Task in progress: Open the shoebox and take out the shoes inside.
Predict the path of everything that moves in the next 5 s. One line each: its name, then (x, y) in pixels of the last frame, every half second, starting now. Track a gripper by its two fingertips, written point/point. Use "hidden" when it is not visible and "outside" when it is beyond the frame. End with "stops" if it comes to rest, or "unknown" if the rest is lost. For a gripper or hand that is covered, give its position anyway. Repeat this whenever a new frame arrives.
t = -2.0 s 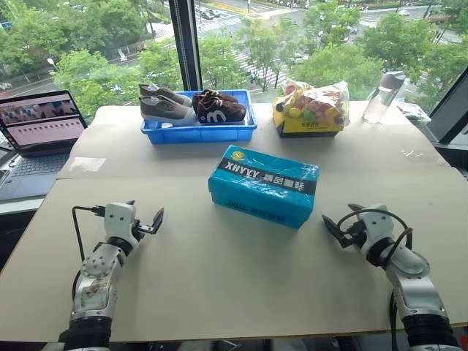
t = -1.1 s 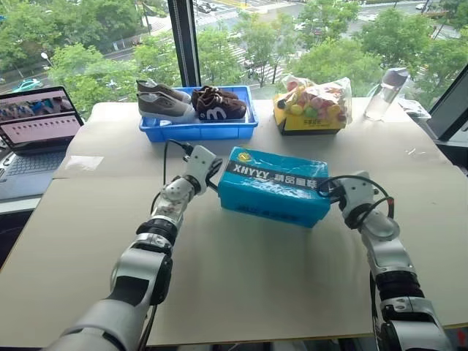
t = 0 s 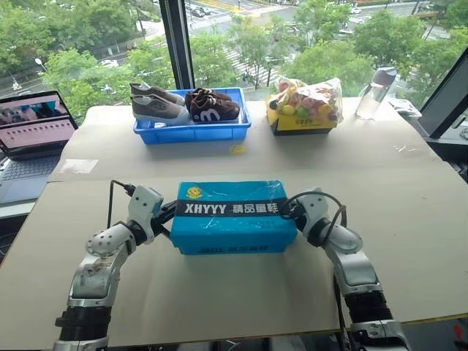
teal shoebox: (233, 217) (235, 219) (235, 219) (235, 219) (235, 219) (238, 213) (231, 190) (233, 204) stops
left gripper: (180, 200)/(175, 239) (170, 200)/(176, 214) (167, 141)/(176, 174) (167, 108)/(179, 146) (162, 86)/(178, 125) (160, 80)/(177, 125) (150, 27)/(170, 78) (149, 95)/(168, 141) (147, 155)/(162, 194) (148, 157)/(164, 197) (152, 151)/(171, 192)
right gripper: (291, 201)/(282, 216) (287, 196)/(291, 224) (307, 219)/(307, 228) (299, 256)/(297, 258) (283, 248)/(281, 250) (282, 230)/(281, 233) (266, 127)/(265, 129) (253, 161)/(252, 174) (245, 200)/(243, 225) (246, 192)/(244, 208) (247, 202)/(239, 228)

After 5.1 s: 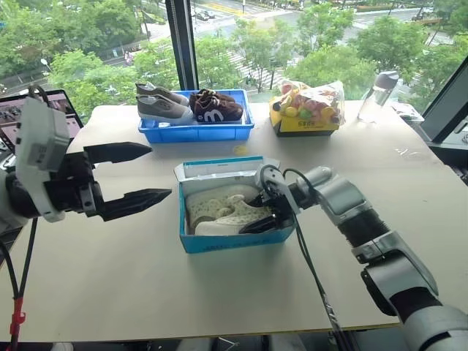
teal shoebox: (235, 205) (233, 201) (234, 197) (236, 196) (236, 197) (236, 197) (236, 197) (236, 197) (236, 197) (235, 197) (230, 194)
white perforated shoe: (237, 220) (233, 208) (228, 191) (233, 198) (240, 186) (274, 165) (377, 171) (378, 187) (380, 186) (381, 186) (375, 186)
white perforated shoe: (221, 203) (225, 196) (230, 187) (231, 188) (231, 192) (230, 195) (230, 195) (230, 195) (230, 195) (229, 194) (223, 191)
left gripper: (153, 149)/(173, 191) (155, 148)/(176, 191) (160, 148)/(180, 190) (162, 150)/(180, 191) (167, 150)/(183, 191) (174, 148)/(187, 190) (181, 151)/(192, 192) (182, 152)/(193, 193) (180, 150)/(192, 192) (176, 148)/(190, 191) (174, 154)/(189, 195)
right gripper: (247, 204)/(238, 232) (245, 203)/(234, 216) (242, 191)/(233, 201) (246, 198)/(234, 212) (249, 190)/(239, 200) (278, 169)/(272, 177) (375, 168)/(368, 181) (369, 183)/(354, 206) (295, 176)/(287, 205) (253, 174)/(249, 205) (251, 176)/(247, 203)

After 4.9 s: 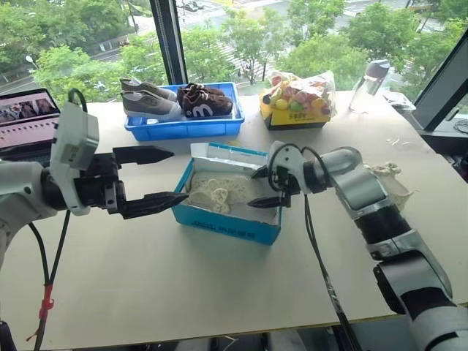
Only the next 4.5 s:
teal shoebox: (230, 195) (229, 193) (225, 195) (221, 196) (214, 191) (221, 190) stops
white perforated shoe: (376, 186) (373, 185) (367, 187) (360, 187) (361, 186) (371, 187) (374, 187) (374, 186) (372, 187) (368, 188)
white perforated shoe: (224, 192) (222, 191) (219, 193) (216, 197) (210, 185) (238, 134) (292, 150) (315, 176) (320, 185) (317, 185)
left gripper: (174, 154)/(189, 195) (175, 154)/(189, 195) (175, 154)/(189, 195) (175, 154)/(189, 195) (176, 154)/(190, 196) (183, 153)/(194, 195) (194, 158)/(203, 198) (194, 161)/(203, 200) (156, 174)/(171, 200) (105, 189)/(128, 198)
right gripper: (251, 176)/(247, 204) (251, 173)/(247, 200) (245, 177)/(240, 202) (242, 184)/(237, 195) (241, 176)/(234, 183) (276, 137)/(271, 142) (319, 160)/(315, 162) (343, 185)/(338, 187) (367, 197)/(352, 203) (377, 204)/(348, 216)

